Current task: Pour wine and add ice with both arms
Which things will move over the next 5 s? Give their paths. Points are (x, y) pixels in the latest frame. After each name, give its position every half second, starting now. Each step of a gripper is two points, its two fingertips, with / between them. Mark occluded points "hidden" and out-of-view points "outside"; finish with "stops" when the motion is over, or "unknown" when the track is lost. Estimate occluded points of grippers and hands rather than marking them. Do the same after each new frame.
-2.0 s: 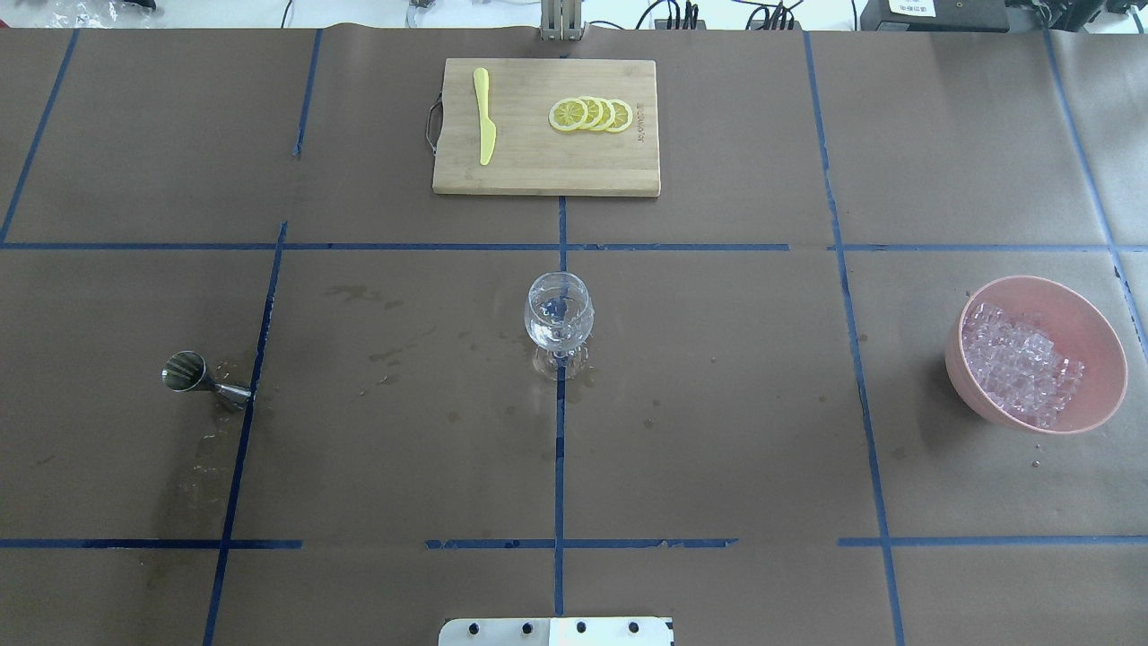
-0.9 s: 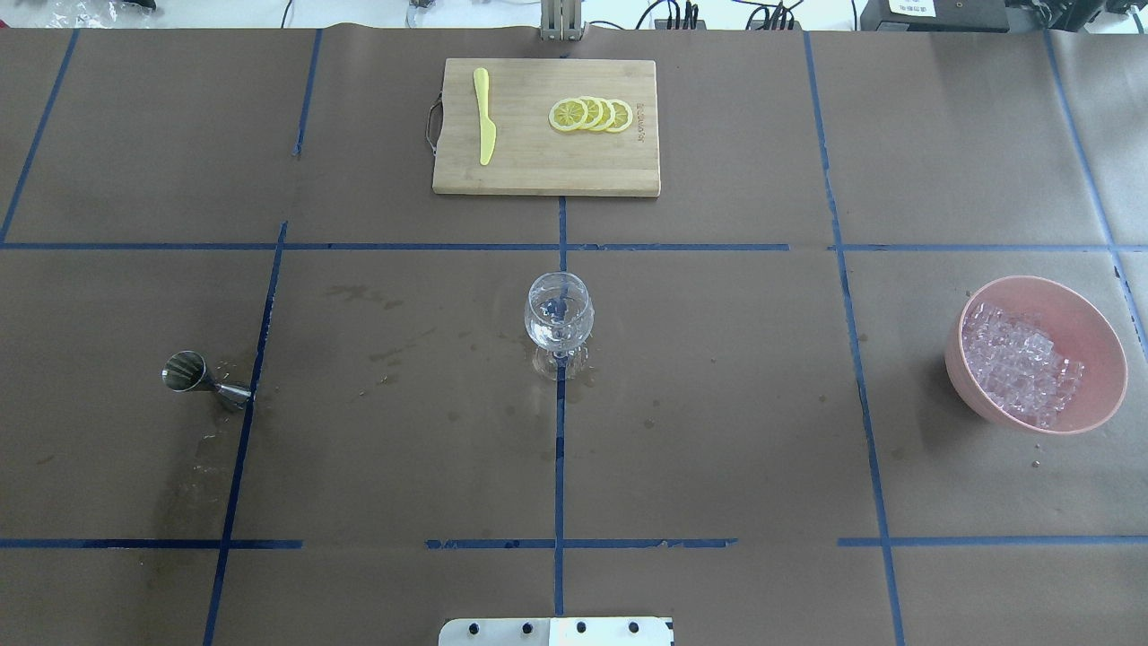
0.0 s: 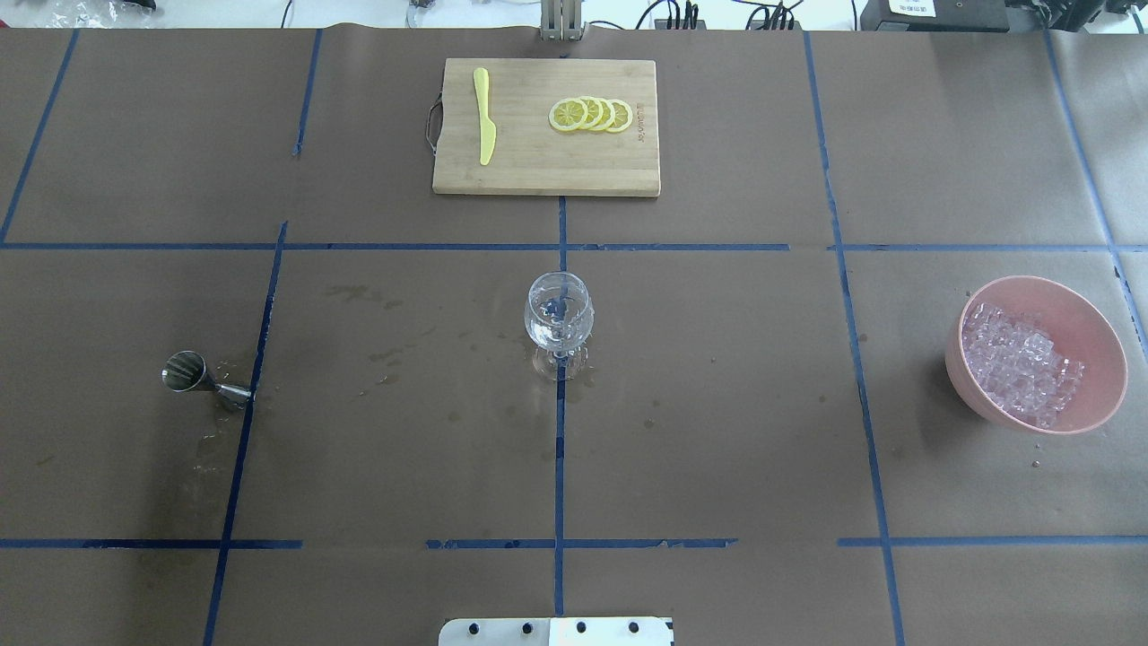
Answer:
robot's left gripper: outside outside outside/(39, 195) (78, 229)/(149, 251) (120, 292)/(194, 308) (133, 329)/(207, 344) (161, 354)/(233, 367) (176, 367)/(239, 378) (197, 376)/(236, 382) (207, 379)/(234, 383) (210, 374)/(225, 377)

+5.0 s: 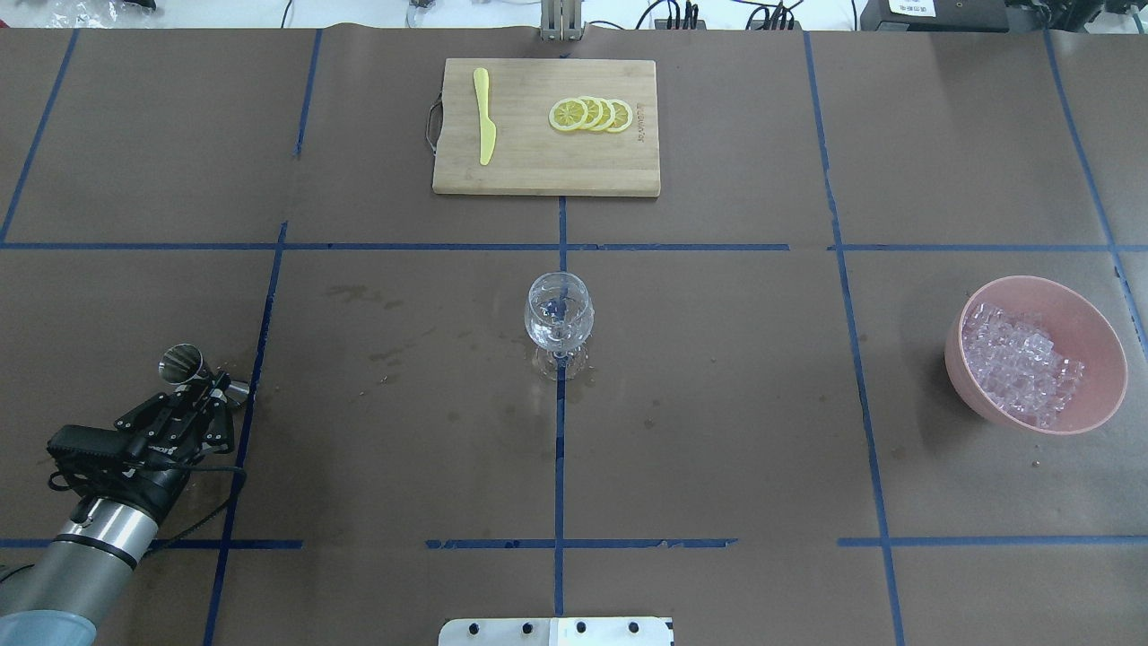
steel jigger: (203, 375) (200, 367) (217, 359) (289, 320) (370, 292) (445, 274) (490, 260) (501, 249) (494, 244) (490, 246) (497, 253)
robot's left gripper: (209, 374)/(225, 376) (205, 366)/(221, 368) (225, 354)/(241, 359) (295, 316)/(311, 323) (372, 291)/(388, 298) (448, 275)/(465, 284) (475, 255)/(490, 266) (481, 236)/(494, 250) (480, 226)/(489, 241) (482, 228)/(487, 242) (491, 236)/(494, 249)

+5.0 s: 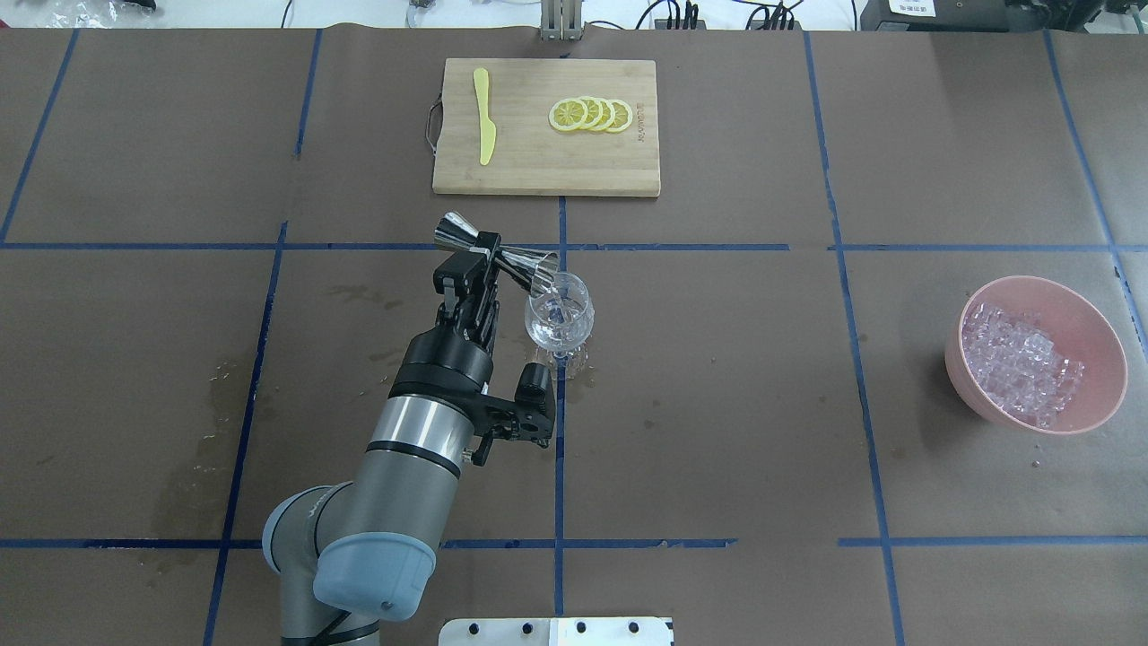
steel jigger: (497, 253) (492, 249) (488, 246) (472, 244) (445, 248) (375, 273) (232, 318) (157, 358) (134, 369) (139, 365) (162, 354)
robot's left gripper: (491, 236)/(494, 249) (490, 234)/(489, 247) (485, 228)/(484, 240) (479, 227)/(481, 239) (432, 227)/(440, 239) (326, 252)/(337, 265) (225, 292)/(239, 305) (162, 342)/(178, 359) (153, 360)/(166, 374) (154, 361)/(166, 371) (173, 350)/(187, 357)

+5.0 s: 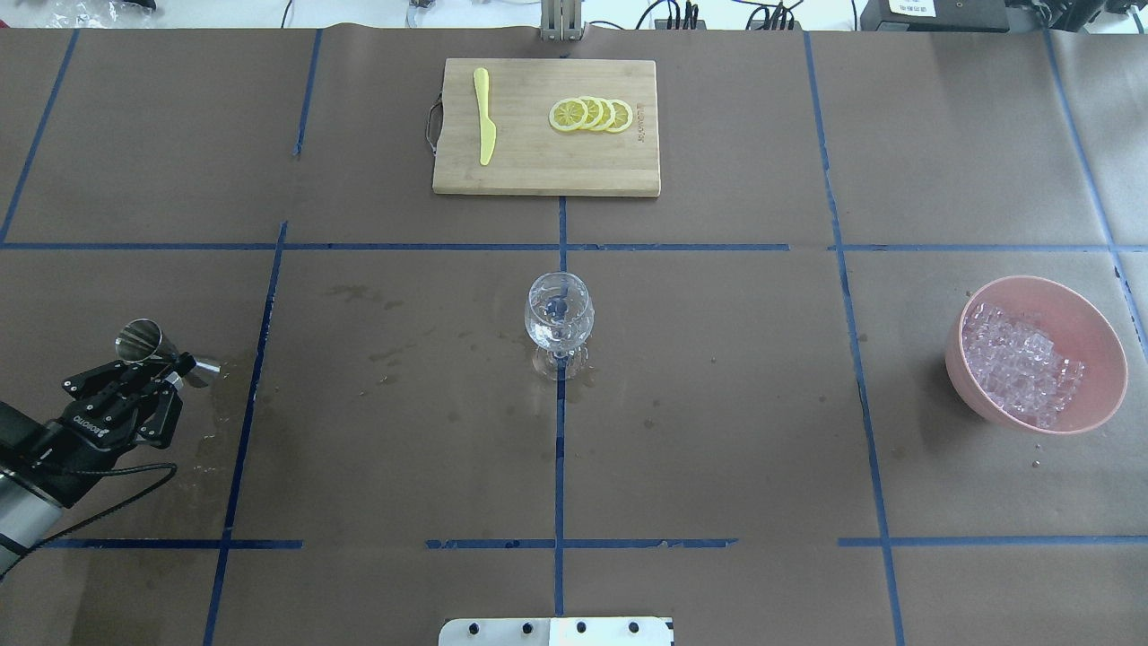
steel jigger: (163, 353) (187, 358) (196, 364) (200, 369) (203, 374) stops
robot's left gripper: (175, 350)/(189, 357) (199, 353)/(213, 361) (216, 366)/(229, 374) (217, 370)/(230, 378) (214, 372)/(227, 379) (212, 373)/(226, 381) (199, 369)/(235, 389) (177, 352)/(233, 382) (154, 309)/(215, 339) (116, 231)/(177, 271) (5, 94)/(75, 146)

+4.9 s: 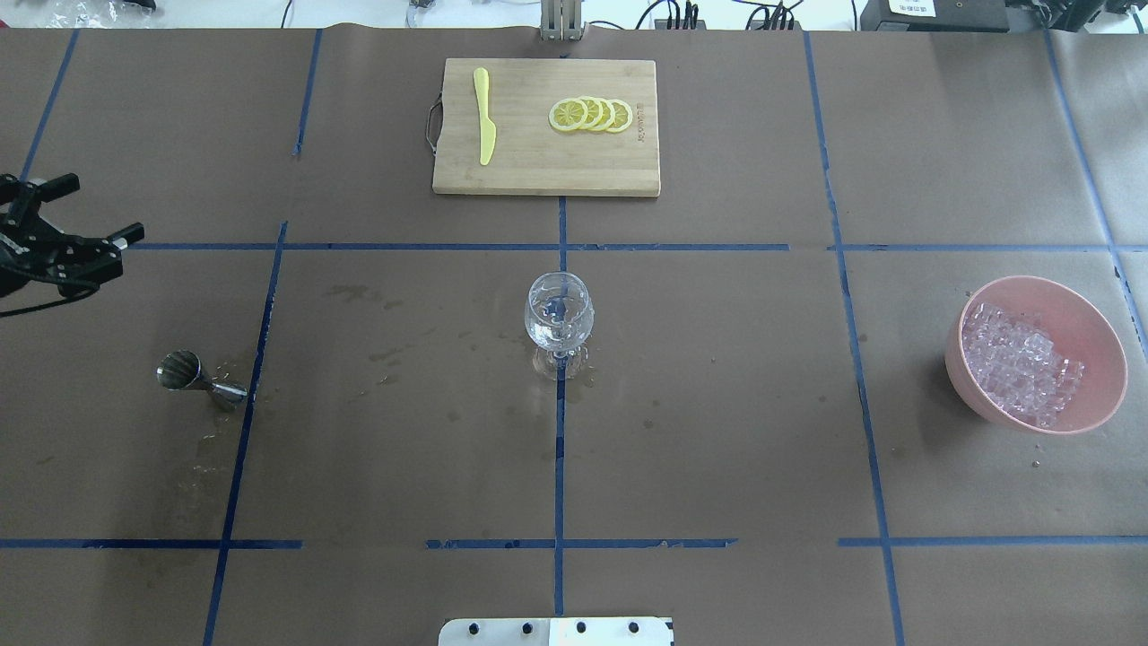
robot's left gripper: (43, 133)/(108, 182) outside outside outside outside outside outside stops
robot's right gripper: outside outside outside outside outside outside (1089, 312)/outside (1026, 341)/(1086, 321) (1020, 351)/(1068, 313) (1019, 353)/(1060, 313) (1019, 357)/(1056, 322)

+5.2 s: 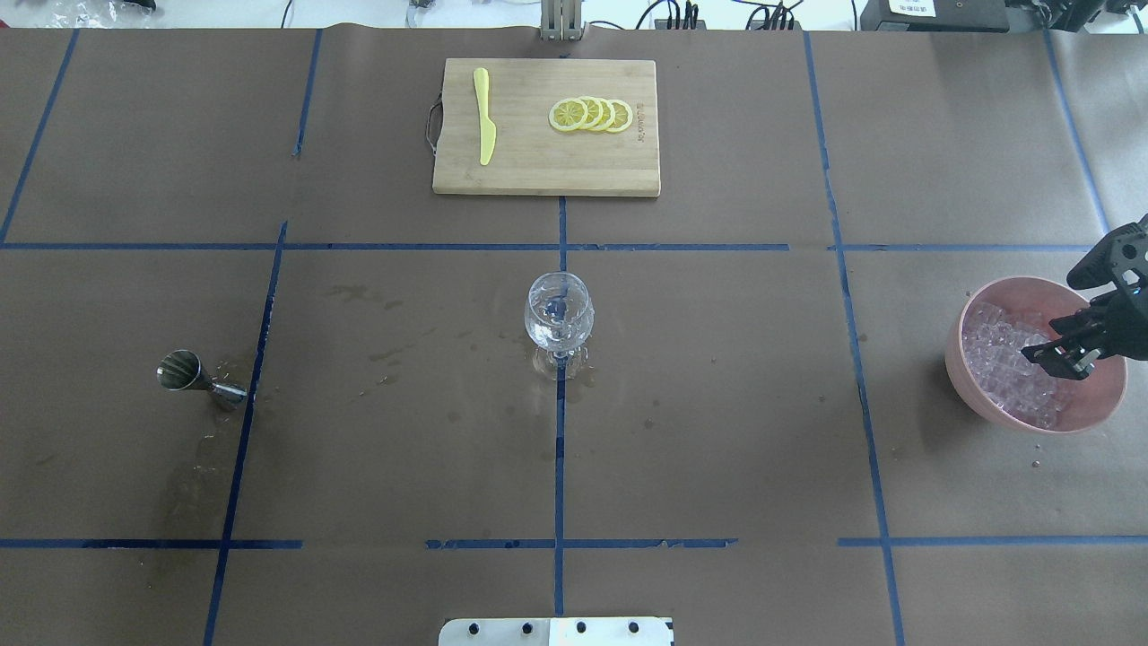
clear ice cube: (1037, 345) (1036, 341) (1030, 328) (968, 300) (819, 270) (712, 284) hidden hidden hidden hidden (560, 316)
robot's right gripper: (1019, 357)/(1051, 327) (1019, 357)/(1040, 336) (1018, 348)/(1029, 336) (988, 302)/(1001, 291) (806, 248)/(825, 243) (644, 270)/(666, 267) (555, 259)/(578, 258) (542, 265)/(565, 264) (521, 279)/(573, 275) (523, 268)/(610, 261) (664, 205)/(743, 191)

